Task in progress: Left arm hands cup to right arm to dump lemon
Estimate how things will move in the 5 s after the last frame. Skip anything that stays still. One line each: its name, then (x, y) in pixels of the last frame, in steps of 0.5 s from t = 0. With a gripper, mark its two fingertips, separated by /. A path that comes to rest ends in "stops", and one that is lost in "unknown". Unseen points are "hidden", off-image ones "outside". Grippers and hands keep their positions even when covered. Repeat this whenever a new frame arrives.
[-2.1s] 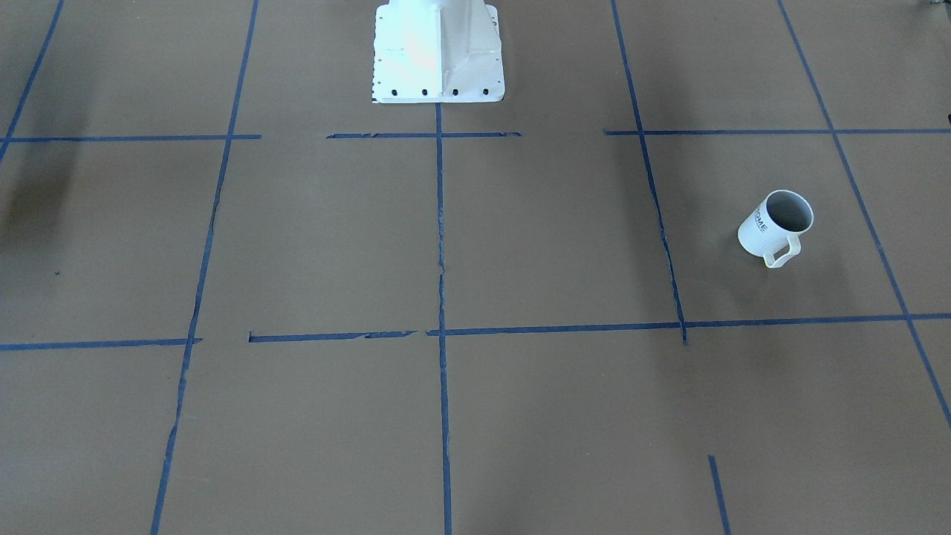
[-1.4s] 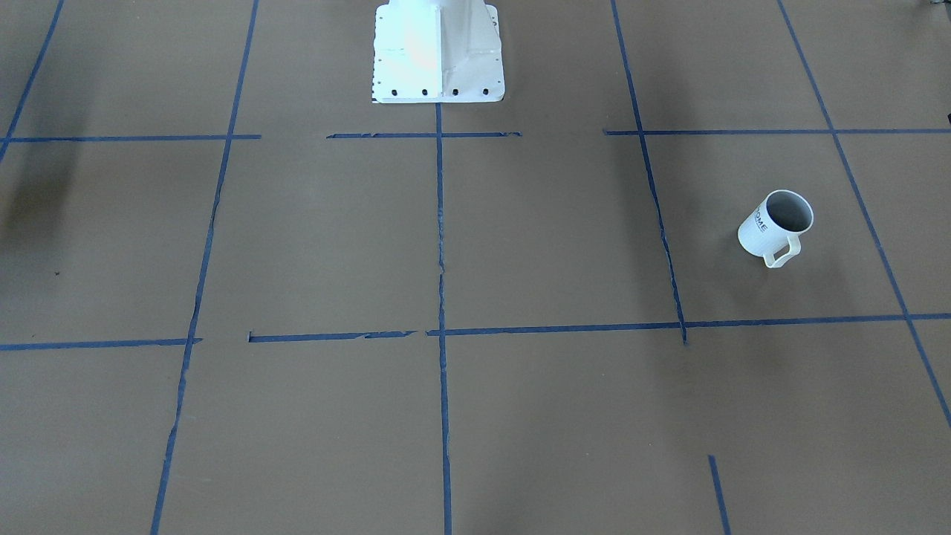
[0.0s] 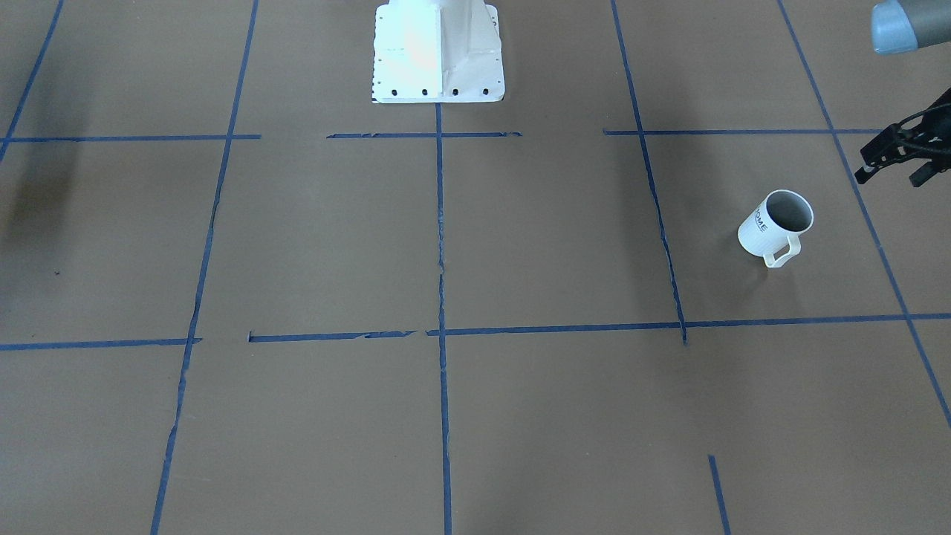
white mug: (776, 226) (776, 226) (776, 226) (776, 226) (776, 225) (777, 220) (763, 217) (714, 219) (664, 221) (613, 229) (561, 235)
robot's left gripper: (912, 184)/(861, 181) (868, 223)/(818, 224) (848, 224)/(800, 223) (828, 218)/(781, 215) (815, 218)/(784, 217) (800, 216)/(798, 216) (804, 208)/(802, 208) (783, 200)/(781, 201) (702, 201)/(701, 202) (629, 206)/(628, 207) (580, 221)/(578, 223)
robot's right gripper: outside outside outside outside outside outside outside outside (122, 225)/(69, 274) (292, 222)/(248, 270) (416, 178)/(377, 221)

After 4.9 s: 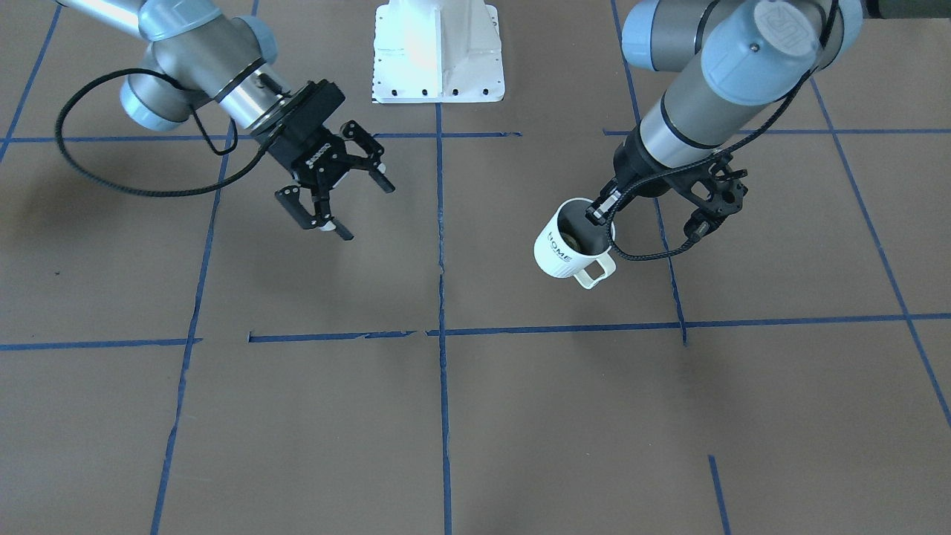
white mug: (574, 241) (530, 222) (486, 204) (454, 189) (440, 178) (433, 173) (430, 170) (429, 168) (412, 176) (356, 208) (300, 241)
yellow-green lemon: (566, 245) (523, 227) (481, 208) (450, 193) (435, 183) (428, 176) (426, 173) (425, 172) (410, 181) (356, 214) (303, 248)
robot's left gripper: (594, 218)/(592, 220) (543, 213)/(542, 214) (493, 184)/(492, 186) (470, 166)/(468, 168) (454, 157)/(453, 158) (450, 151)/(448, 153) (448, 147)/(447, 149) (450, 143)/(440, 151) (520, 141)/(477, 169) (600, 178)/(552, 189) (688, 218)/(632, 214)
robot's right gripper: (389, 192)/(350, 237) (447, 163)/(407, 204) (452, 162)/(413, 202) (453, 162)/(413, 202) (452, 162)/(412, 202) (452, 163)/(412, 203) (451, 165)/(410, 204) (453, 163)/(417, 198) (451, 165)/(416, 199) (428, 187)/(390, 220) (340, 242)/(290, 269)

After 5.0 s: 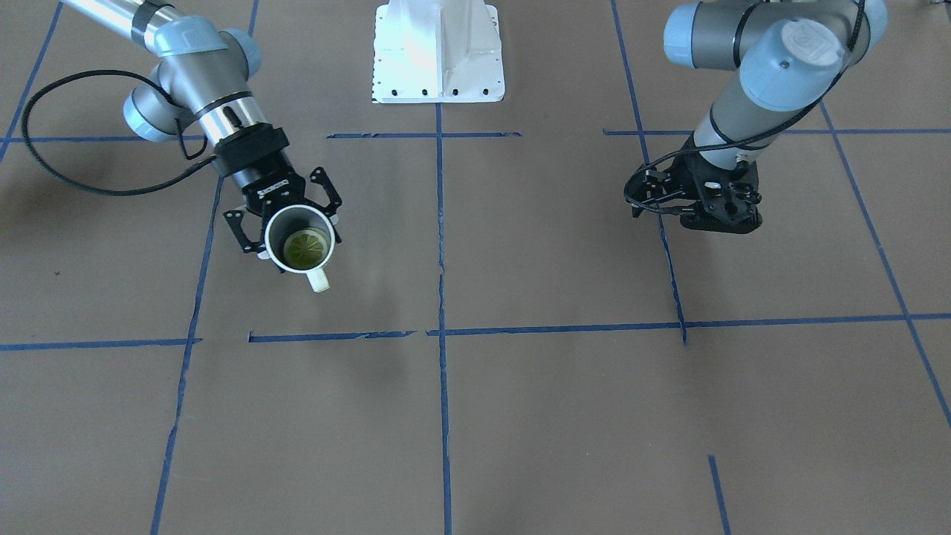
white mug: (300, 241) (157, 215) (15, 190) hidden hidden hidden hidden hidden hidden hidden hidden
yellow-green lemon: (303, 248) (153, 219) (3, 190) hidden hidden hidden hidden hidden hidden hidden hidden
robot's left gripper: (688, 218)/(632, 214) (715, 218)/(657, 214) (708, 214)/(652, 214) (707, 214)/(650, 214) (703, 213)/(647, 213) stops
robot's right gripper: (340, 242)/(290, 269) (172, 243)/(111, 266) (54, 195)/outside outside outside outside outside outside outside stops

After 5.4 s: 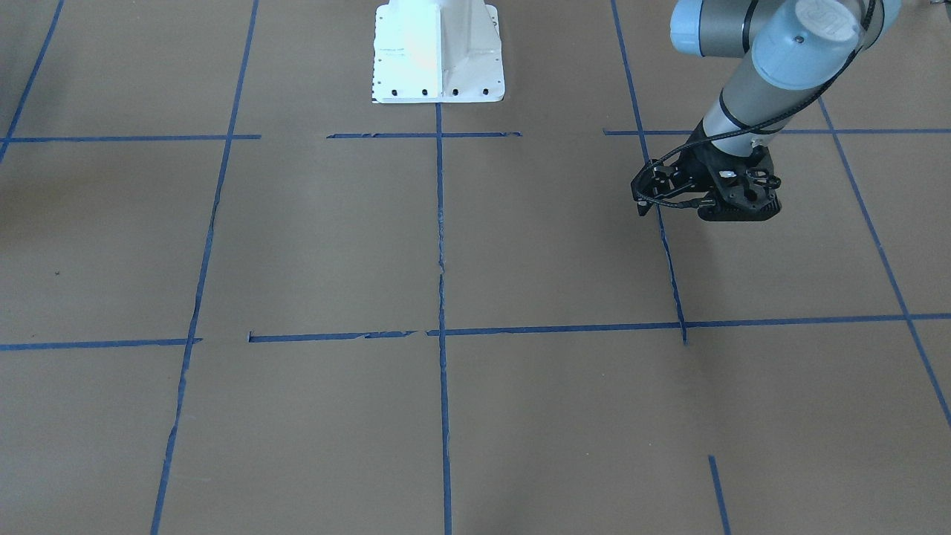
white mug: hidden hidden hidden hidden hidden (83, 303) (233, 288) (383, 274) (416, 263) (430, 252) (444, 241)
robot's left gripper: (698, 213)/(642, 213) (698, 213)/(642, 213) (698, 213)/(641, 212) (693, 211)/(637, 210) (670, 208)/(613, 205) (651, 208)/(594, 205) (619, 200)/(562, 203) (576, 201)/(519, 211) (555, 202)/(496, 216) (540, 214)/(481, 231) (525, 216)/(468, 231)
robot's right gripper: outside outside outside outside outside (138, 301)/(81, 345) (301, 306)/(252, 342) (416, 281)/(371, 310) (449, 258)/(406, 285) (462, 247)/(420, 274) (467, 244)/(424, 271)

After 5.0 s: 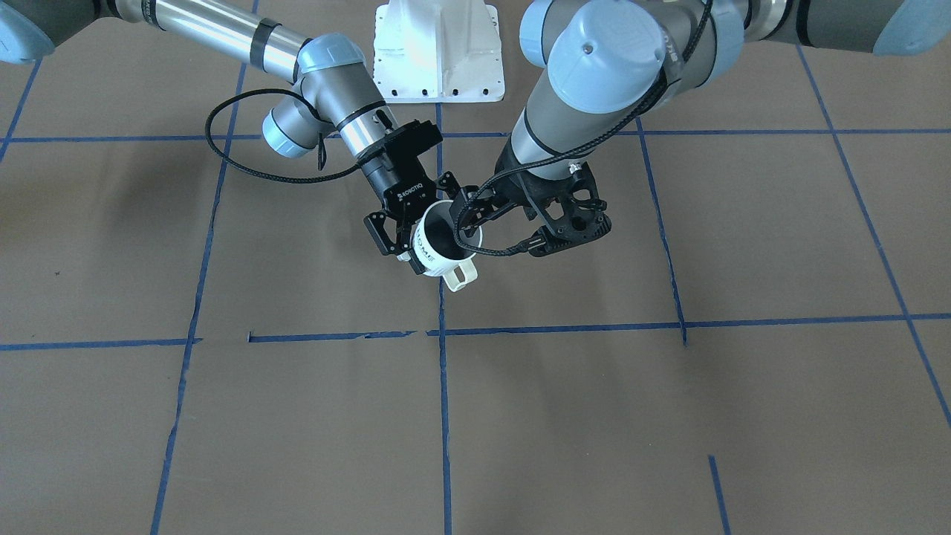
white mug: (444, 241) (446, 240) (448, 240) (450, 239) (446, 238) (460, 255) (497, 296) (545, 326) (659, 289) (773, 252) (799, 222)
robot's left gripper: (525, 216)/(468, 231) (508, 216)/(460, 229) (496, 224)/(464, 232) (490, 223)/(462, 230) (475, 225)/(472, 226) (476, 226)/(473, 227) (496, 257)/(493, 257) (573, 324)/(571, 325) (717, 331)/(715, 332) (818, 253)/(815, 253) (846, 176)/(843, 176)
robot's right gripper: (467, 244)/(424, 271) (469, 243)/(426, 271) (472, 242)/(430, 270) (473, 241)/(431, 269) (474, 238)/(426, 269) (474, 237)/(427, 268) (472, 237)/(425, 268) (473, 234)/(426, 266) (468, 236)/(420, 268) (410, 293)/(356, 321) (284, 317)/(217, 345)

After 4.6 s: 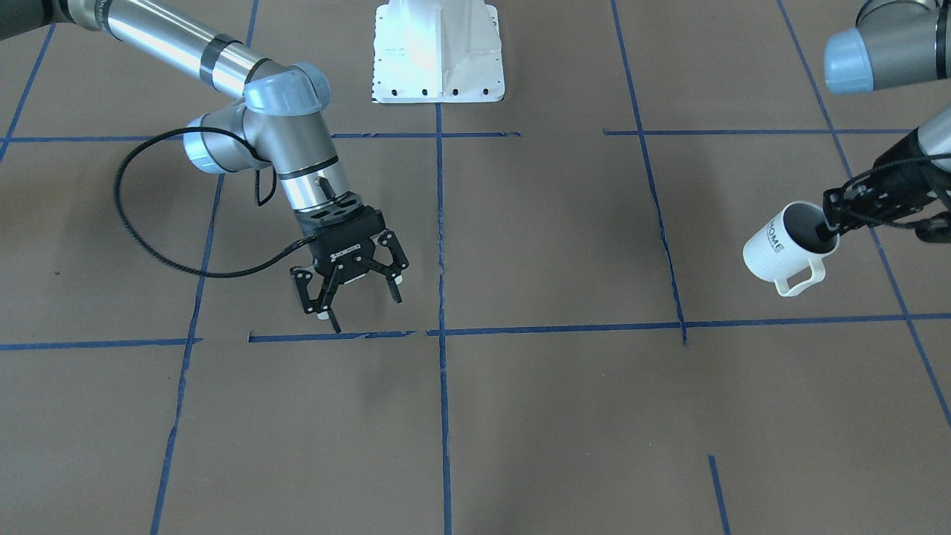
white mug: (789, 247) (800, 218) (811, 189) (801, 191) (783, 205) (774, 213) stops
robot's left gripper: (823, 238)/(821, 238) (851, 174)/(849, 174) (859, 168)/(857, 169) (806, 184)/(803, 184) (797, 205)/(794, 205) (803, 210)/(801, 210) (843, 209)/(810, 208) outside/(905, 175) outside outside outside
robot's right gripper: (397, 301)/(341, 328) (261, 317)/(193, 345) (117, 299)/(45, 328) (0, 258)/outside outside outside outside outside outside outside outside

